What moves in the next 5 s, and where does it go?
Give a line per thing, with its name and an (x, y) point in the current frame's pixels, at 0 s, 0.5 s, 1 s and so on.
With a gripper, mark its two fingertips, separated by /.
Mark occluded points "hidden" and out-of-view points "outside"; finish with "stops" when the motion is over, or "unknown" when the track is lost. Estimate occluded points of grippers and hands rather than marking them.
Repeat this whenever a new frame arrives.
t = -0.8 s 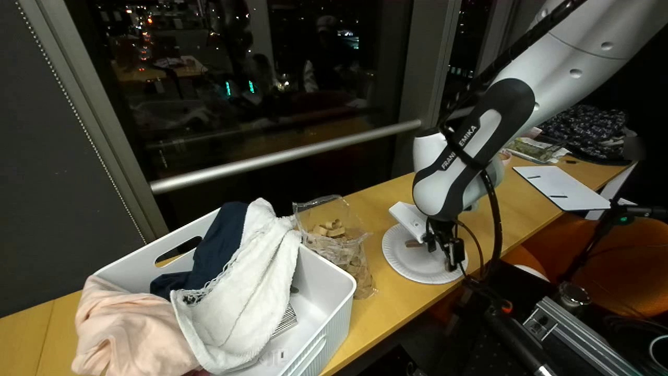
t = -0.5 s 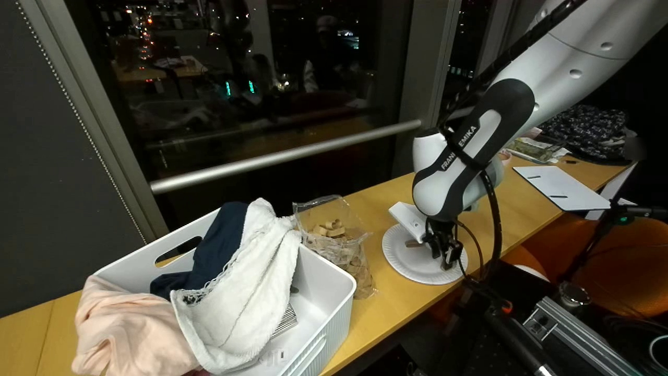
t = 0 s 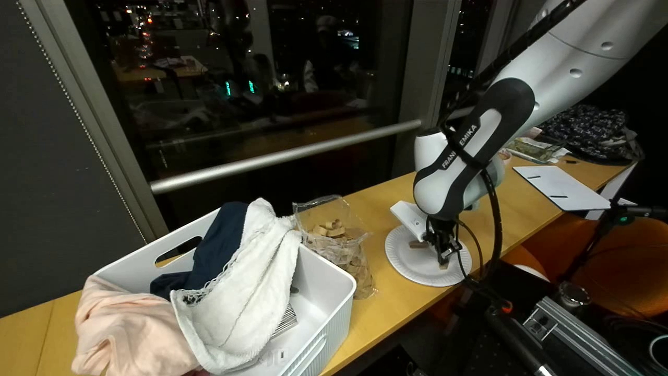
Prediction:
small wooden block: (444, 262) (438, 246) (430, 235) (421, 238) (411, 242) (413, 249) (414, 248) (413, 227) (406, 212) (392, 206) (378, 199)
flat wooden block: (419, 244) (417, 243) (416, 244) (416, 245) (415, 247) (417, 247) (419, 247) (417, 226) (410, 211) (396, 203) (383, 195)
gripper: (444, 262)/(444, 261) (440, 251)/(440, 250) (432, 237)/(432, 237) (423, 234)/(423, 233) (413, 246)/(411, 244) (420, 256)/(411, 241) (418, 251)/(415, 246) (415, 240)/(415, 239) (414, 201)/(414, 200) (401, 145)/(400, 144) (379, 183)/(377, 182)

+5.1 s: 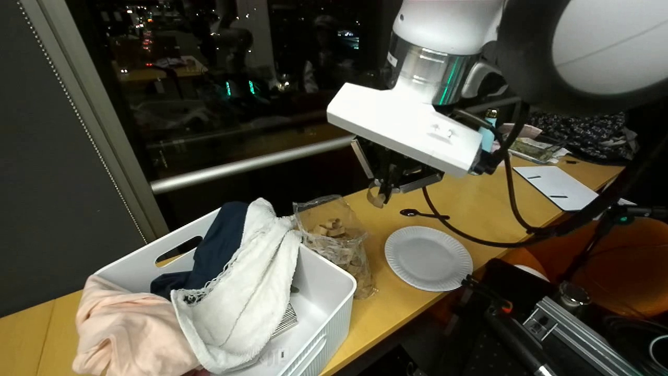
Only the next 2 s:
small wooden block: (374, 197) (358, 195) (341, 193) (319, 193) (316, 211)
flat wooden block: (379, 193) (362, 191) (346, 190) (323, 191) (320, 210)
gripper: (384, 196)/(382, 195) (390, 180)/(388, 179) (356, 190)/(355, 190) (330, 191)/(328, 191) (328, 205)/(323, 204)

